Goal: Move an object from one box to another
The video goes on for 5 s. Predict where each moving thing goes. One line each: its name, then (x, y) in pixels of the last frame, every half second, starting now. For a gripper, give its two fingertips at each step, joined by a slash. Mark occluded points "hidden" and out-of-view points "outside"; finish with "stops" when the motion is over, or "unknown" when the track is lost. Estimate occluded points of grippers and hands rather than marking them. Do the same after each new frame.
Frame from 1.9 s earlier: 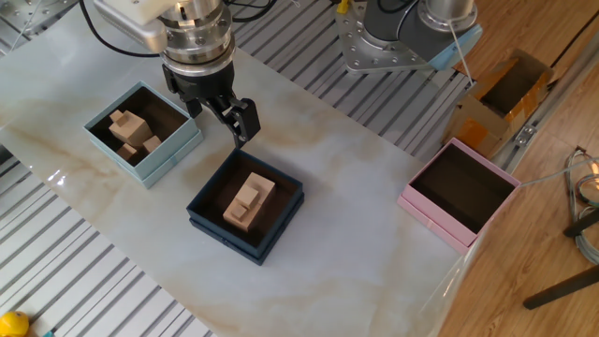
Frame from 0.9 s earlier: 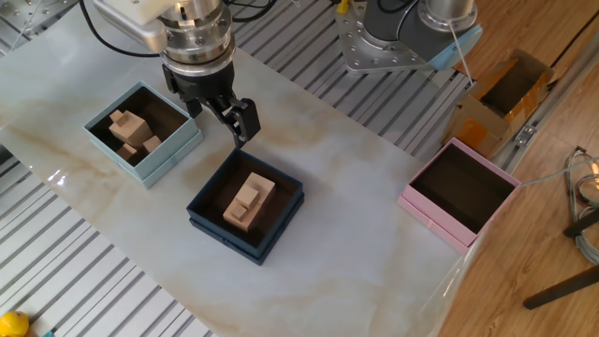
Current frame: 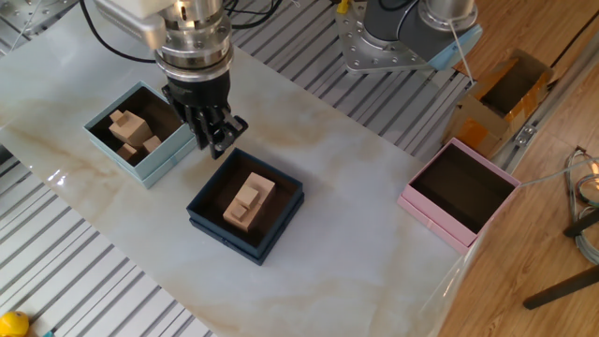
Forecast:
gripper: (218, 153)/(204, 144) (215, 157)/(202, 147) (217, 154)/(203, 145) (218, 152)/(203, 142) (238, 156)/(222, 147) (251, 154)/(232, 143) (252, 187)/(231, 175) (251, 204)/(227, 189) (251, 207)/(227, 192) (254, 207)/(230, 193) (255, 207)/(235, 195)

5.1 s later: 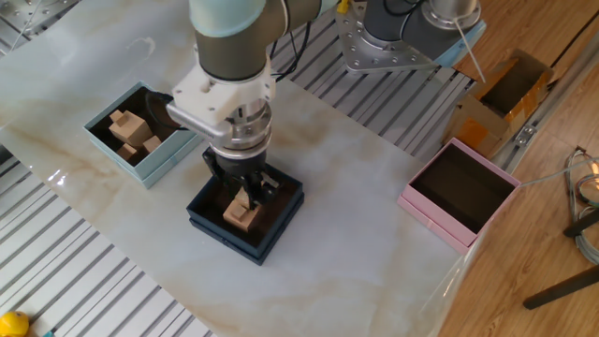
small wooden block: (247, 198) (244, 192) (242, 180) (224, 169) (203, 151) (173, 135) (159, 126) (132, 118) (120, 121) (124, 122) (130, 119)
gripper: (253, 206)/(235, 196) (241, 197)/(240, 197) (242, 184)/(242, 184) (223, 169)/(222, 169) (205, 155)/(205, 154) (174, 138)/(174, 138) (159, 128)/(158, 128) (131, 118)/(130, 117) (118, 122)/(118, 121) (121, 124)/(121, 124) (128, 122)/(128, 121)

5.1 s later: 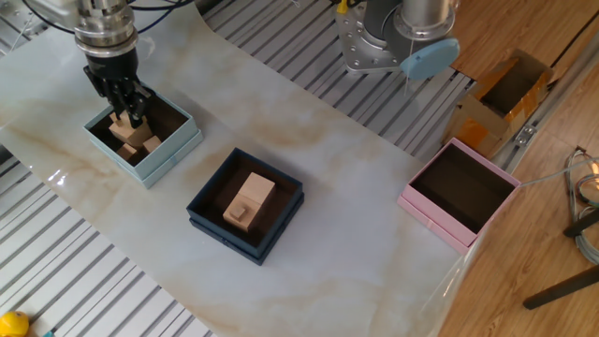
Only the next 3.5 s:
gripper: (130, 121)/(129, 121) (131, 122)/(130, 122) (131, 122)/(128, 120) (135, 123)/(122, 117) (137, 122)/(120, 114) (138, 122)/(119, 113) (139, 116)/(120, 107) (140, 100)/(121, 92)

